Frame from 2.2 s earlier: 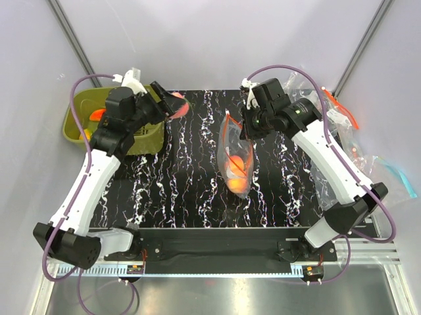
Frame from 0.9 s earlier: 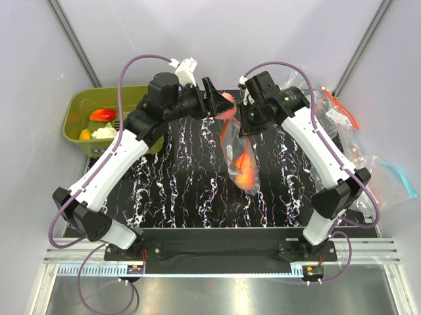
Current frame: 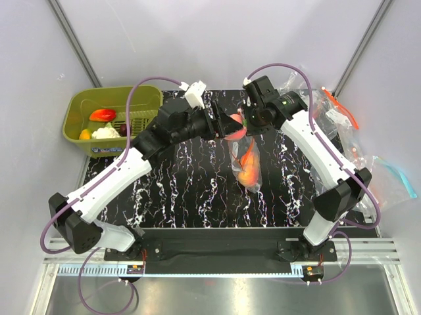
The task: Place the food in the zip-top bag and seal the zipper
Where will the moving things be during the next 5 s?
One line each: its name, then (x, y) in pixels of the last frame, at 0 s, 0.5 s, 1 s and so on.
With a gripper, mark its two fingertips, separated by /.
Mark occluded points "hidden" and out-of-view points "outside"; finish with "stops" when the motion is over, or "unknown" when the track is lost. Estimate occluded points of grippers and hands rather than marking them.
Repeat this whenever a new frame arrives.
pink peach: (235, 127) (238, 132) (238, 136) (238, 136) (238, 153) (242, 157) stops
dark purple plum: (125, 130) (125, 130) (125, 130) (125, 130) (125, 130) (125, 130) (125, 130) hidden (149, 137) stops
olive green plastic basket: (114, 120) (114, 120) (114, 120) (114, 120) (114, 120) (114, 120) (114, 120) (128, 124) (143, 127) stops
red-orange pepper: (103, 116) (103, 116) (103, 116) (103, 116) (103, 116) (103, 116) (103, 116) (104, 116) hidden (128, 121) hidden
white cauliflower: (105, 134) (105, 134) (105, 134) (105, 134) (105, 134) hidden hidden (119, 138) (134, 142) stops
robot's left gripper: (228, 128)/(242, 126) (232, 133)/(245, 130) (231, 139)/(244, 137) (232, 135)/(248, 133) (228, 145)/(249, 144) (173, 114)/(192, 106) (142, 113)/(160, 105) (179, 134)/(194, 131) (156, 118)/(173, 109) (146, 129)/(164, 124) (141, 137)/(158, 135)
robot's right gripper: (248, 134)/(248, 134) (251, 132)/(251, 132) (250, 130)/(250, 130) (251, 132)/(251, 132) (251, 133)/(251, 133) (253, 139)/(253, 139) (257, 140)/(257, 140) (259, 137)/(259, 137) stops

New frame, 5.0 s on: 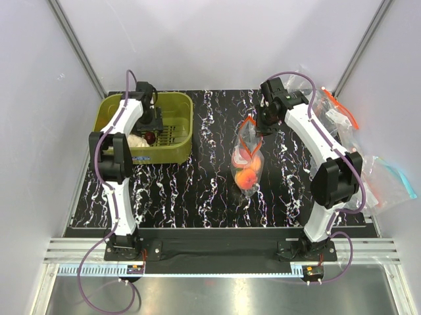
clear zip-top bag with orange zipper: (248, 157) (249, 157) (250, 155) (254, 157) (257, 157) (259, 157) (260, 157) (261, 159) stops
pink peach: (241, 157) (242, 158) (244, 155) (249, 158) (251, 159) (253, 160) stops
dark purple plum: (149, 137) (149, 138) hidden hidden (252, 129) (259, 157) (265, 178) stops
orange peach: (245, 179) (246, 178) (247, 177) (249, 179) (252, 180) (255, 180) (257, 180) stops
orange peach: (253, 163) (253, 163) (254, 161) (257, 164) (260, 164) (262, 163) (264, 162) stops
olive green plastic basket: (143, 127) (143, 127) (143, 127) (143, 127) (143, 127) (143, 127) (143, 128) (143, 129) (143, 131) (141, 123) (140, 114)
red-orange pepper: hidden hidden (128, 121) (128, 121) (128, 121) (128, 121) (128, 121) hidden hidden hidden (128, 105)
white cauliflower: (134, 142) (133, 142) (132, 143) hidden (132, 142) (132, 142) (132, 142) hidden hidden hidden (127, 125)
small yellow fruit: hidden hidden hidden (112, 141) (112, 141) (112, 141) (112, 141) hidden hidden hidden (110, 120)
robot's left gripper: (141, 137)/(158, 135) (146, 142)/(156, 141) (163, 113)/(173, 111) (217, 122)/(226, 121) (253, 129)/(262, 129) (249, 144)/(268, 144) (193, 115)/(213, 109) (142, 132)/(162, 125) (136, 158)/(156, 156) (130, 136)/(150, 134) (102, 111)/(122, 101)
robot's right gripper: (258, 136)/(258, 136) (258, 135)/(258, 135) (260, 135)/(260, 135) (267, 140)/(267, 140) (268, 140)/(268, 140) (269, 139)/(269, 139) (270, 140)/(270, 140) (270, 141)/(270, 141) (270, 145)/(270, 145) stops

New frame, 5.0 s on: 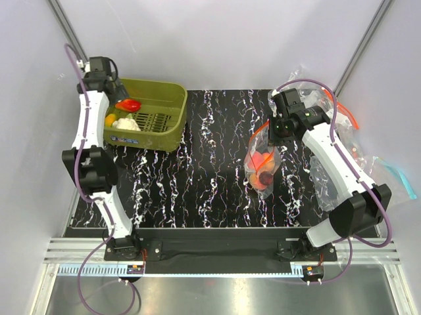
clear zip-top bag with orange zipper: (262, 160) (262, 160) (261, 161) (261, 160) (256, 153) (249, 152) (245, 152) (234, 147) (232, 158) (233, 165) (235, 168)
pink peach: (255, 161) (255, 161) (254, 161) (254, 161) (249, 156) (244, 156) (240, 155) (228, 150) (231, 164) (234, 172) (234, 174)
dark purple plum: (266, 178) (265, 178) (265, 178) (266, 179) (261, 175) (256, 174) (251, 175) hidden hidden hidden hidden
orange peach: (259, 180) (259, 180) (259, 180) (259, 180) (253, 175) (248, 175) (238, 174) (223, 168) (221, 177) (219, 184) (219, 187)
orange peach: (266, 163) (266, 163) (265, 163) (265, 163) (259, 157) (253, 156) (244, 155) (227, 150) (229, 159) (230, 164) (230, 166)
olive green plastic basket: (140, 114) (143, 112) (149, 111) stops
red-orange pepper: (128, 105) (131, 104) (136, 104) hidden (139, 103) stops
white cauliflower: (127, 125) (131, 124) (138, 122) hidden (141, 121) stops
small yellow fruit: (110, 120) (114, 120) (121, 119) hidden (124, 118) stops
robot's left gripper: (100, 111)/(120, 101) (115, 124)/(133, 114) (140, 107)/(151, 95) (177, 99)/(194, 94) (212, 120)/(230, 119) (227, 129)/(243, 128) (239, 134)/(239, 134) (231, 132)/(231, 132) (228, 143)/(228, 143) (233, 145)/(233, 145) (235, 148)/(235, 148)
robot's right gripper: (270, 145)/(270, 145) (270, 145)/(270, 145) (268, 146)/(268, 146) (266, 145)/(266, 145) (261, 136)/(261, 136) (253, 135)/(253, 135) (247, 133)/(255, 133) (250, 117)/(261, 118) (248, 126)/(262, 128) (245, 135)/(256, 131) (243, 140)/(253, 130)

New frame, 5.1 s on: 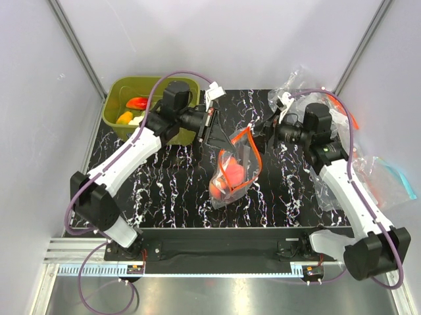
clear zip-top bag with orange zipper: (236, 168) (236, 177) (233, 171) (240, 162) (252, 162) (261, 165) (262, 167) (259, 164) (241, 160) (241, 171) (239, 170)
pink peach: (234, 175) (237, 181) (240, 177) (241, 165) (248, 167) (255, 167) (256, 168) (255, 166) (243, 165) (237, 176) (235, 175)
dark purple plum: hidden hidden hidden (237, 176) (239, 178) (245, 176) (245, 175) (247, 175) (235, 175) (228, 188) (226, 186)
orange peach: (218, 188) (224, 192) (247, 166) (260, 157) (271, 175) (276, 183) (276, 186) (278, 178) (267, 170) (263, 182) (260, 182)
orange peach: (230, 167) (235, 173) (231, 183) (250, 170) (253, 180) (259, 182) (259, 184) (262, 180) (251, 176) (245, 189) (243, 187)
robot's left gripper: (235, 149)/(235, 149) (235, 158)/(235, 158) (235, 147)/(236, 150) (218, 123)/(231, 132) (247, 118)/(256, 135) (266, 130)/(270, 148) (270, 136)/(271, 144) (263, 146)/(263, 146) (253, 143)/(253, 143) (247, 150)/(247, 150) (246, 151)/(246, 151)
robot's right gripper: (244, 141)/(253, 129) (245, 147)/(247, 137) (247, 142)/(247, 142) (253, 141)/(253, 141) (273, 146)/(273, 146) (275, 148)/(275, 148) (272, 150)/(272, 150) (271, 150)/(272, 150) (263, 158)/(274, 149) (256, 149)/(262, 141) (255, 147)/(255, 147)

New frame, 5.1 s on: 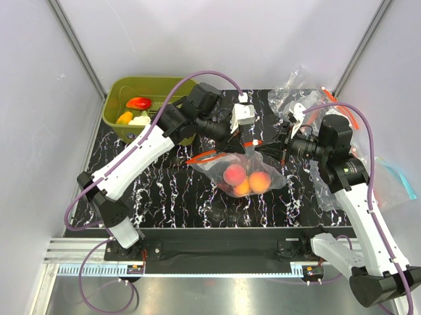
clear zip-top bag with orange zipper: (239, 170) (242, 171) (244, 172) (246, 173) (249, 172) (256, 153) (251, 142) (227, 137) (205, 131) (201, 125) (201, 125)
pink peach: (234, 175) (238, 175) (240, 177) (242, 179) (244, 179) (251, 161) (245, 152) (222, 146) (203, 137) (203, 132) (203, 132)
dark purple plum: (226, 185) (231, 186) (233, 188) (236, 189) (239, 189) (246, 173) (240, 165) (217, 161) (197, 154) stops
orange peach: (259, 182) (264, 180) (266, 181) (267, 183) (270, 181) (273, 155) (266, 148) (240, 146) (216, 141) stops
orange peach: (242, 186) (247, 186) (250, 187) (252, 189) (255, 188) (260, 169) (252, 162) (227, 159) (204, 154) stops
robot's left gripper: (246, 150)/(246, 152) (252, 143)/(253, 151) (254, 142)/(254, 149) (255, 146)/(255, 146) (243, 153)/(243, 153) (224, 164)/(225, 164) (213, 162)/(213, 162) (177, 149)/(177, 150) (138, 138)/(163, 137) (140, 172)/(161, 167) (149, 185)/(167, 181)
robot's right gripper: (255, 147)/(255, 147) (254, 149)/(254, 149) (254, 151)/(254, 151) (253, 150)/(253, 150) (256, 149)/(256, 149) (270, 120)/(270, 120) (273, 114)/(273, 114) (232, 108)/(232, 108) (229, 91)/(248, 94) (272, 138)/(293, 145) (282, 169)/(302, 179)

